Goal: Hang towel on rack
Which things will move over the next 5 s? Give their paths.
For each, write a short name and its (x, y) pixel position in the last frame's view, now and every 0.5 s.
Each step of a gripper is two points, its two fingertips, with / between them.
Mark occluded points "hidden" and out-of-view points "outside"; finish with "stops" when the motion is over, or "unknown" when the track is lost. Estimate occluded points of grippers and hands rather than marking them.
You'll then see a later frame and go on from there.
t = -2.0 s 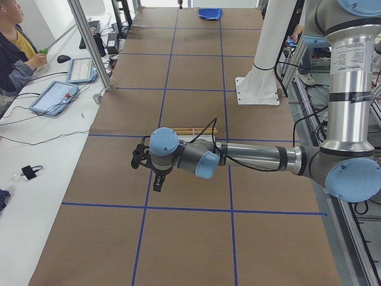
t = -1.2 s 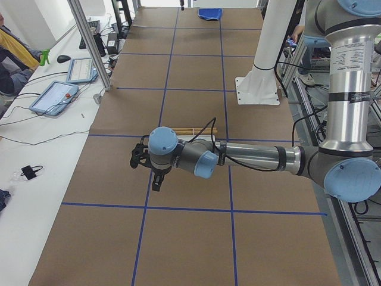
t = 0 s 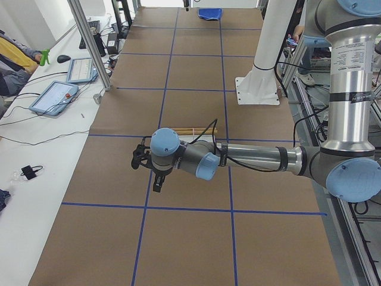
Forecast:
blue towel: (210, 14) (210, 14) (210, 14) (210, 14) (210, 14) (210, 14) (210, 14) (204, 14) (187, 14) (172, 15) (176, 28)
robot's left gripper: (158, 187)/(164, 167) (159, 188)/(164, 168) (159, 191)/(164, 171) (159, 191)/(164, 171) (159, 192)/(165, 172) (160, 193)/(165, 173) (161, 193)/(166, 173) (161, 193)/(166, 173) (157, 189)/(163, 168) (149, 174)/(154, 154) (141, 139)/(141, 120)
robot's right gripper: (188, 12)/(185, 8) (193, 9)/(191, 5) (201, 11)/(198, 8) (204, 11)/(201, 7) (202, 11)/(200, 7) (202, 12)/(200, 9) (202, 12)/(201, 10) (198, 11)/(198, 11) (184, 7)/(184, 7) (172, 1)/(172, 1) (171, 9)/(171, 9)

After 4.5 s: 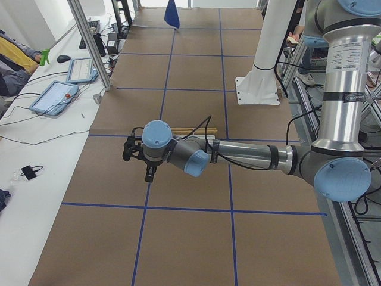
blue towel: (172, 14) (175, 27) (179, 39) (180, 49) (181, 57) (181, 65) (186, 72) stops
robot's left gripper: (150, 176)/(155, 156) (141, 142)/(142, 123) (141, 110)/(139, 93) (156, 90)/(151, 75) (169, 76)/(160, 63) (176, 68)/(166, 57) (180, 66)/(170, 54) (181, 66)/(172, 54) (181, 66)/(172, 55) (182, 65)/(174, 54) (181, 64)/(175, 55)
robot's right gripper: (172, 1)/(172, 1) (171, 8)/(171, 8) (176, 21)/(176, 21) (180, 32)/(180, 32) (181, 41)/(181, 41) (181, 47)/(181, 47) (185, 52)/(185, 52) (185, 53)/(185, 53) (183, 51)/(183, 51) (185, 50)/(184, 49) (186, 49)/(186, 49)

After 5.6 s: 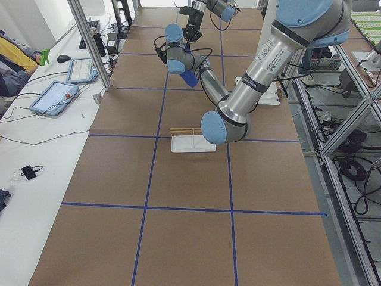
blue towel: (188, 69) (186, 78) (185, 86) (183, 97) (181, 113) (179, 122) hidden hidden (180, 133) stops
robot's left gripper: (178, 58)/(178, 58) (175, 59)/(175, 59) (172, 64)/(172, 63) (180, 84)/(180, 84) (179, 104)/(179, 104) (173, 124)/(173, 124) (174, 134)/(174, 134) (179, 141)/(179, 141) (182, 144)/(182, 143) (184, 157)/(174, 142) (167, 182)/(164, 161)
robot's right gripper: (187, 48)/(186, 48) (187, 45)/(183, 43) (192, 39)/(182, 34) (187, 36)/(180, 30) (186, 35)/(180, 29) (184, 33)/(180, 27) (182, 31)/(179, 25) (182, 29)/(179, 23) (182, 28)/(180, 20) (182, 25)/(181, 18) (180, 14)/(179, 8)

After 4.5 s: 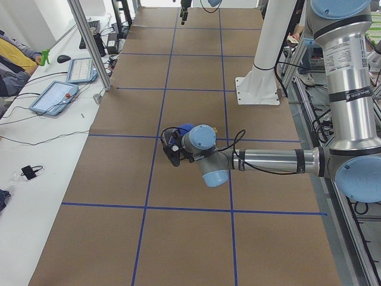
robot's left gripper: (184, 155)/(175, 141) (168, 179)/(164, 159) (155, 205)/(160, 186) (158, 192)/(163, 173) (164, 181)/(170, 162) (166, 183)/(171, 164) (164, 182)/(170, 163) (164, 181)/(169, 162) (163, 180)/(168, 161) (163, 178)/(168, 159) (165, 176)/(170, 157)
robot's right gripper: (182, 25)/(181, 18) (180, 15)/(179, 9) (181, 10)/(179, 4) (180, 11)/(179, 5) (177, 10)/(176, 5) stops

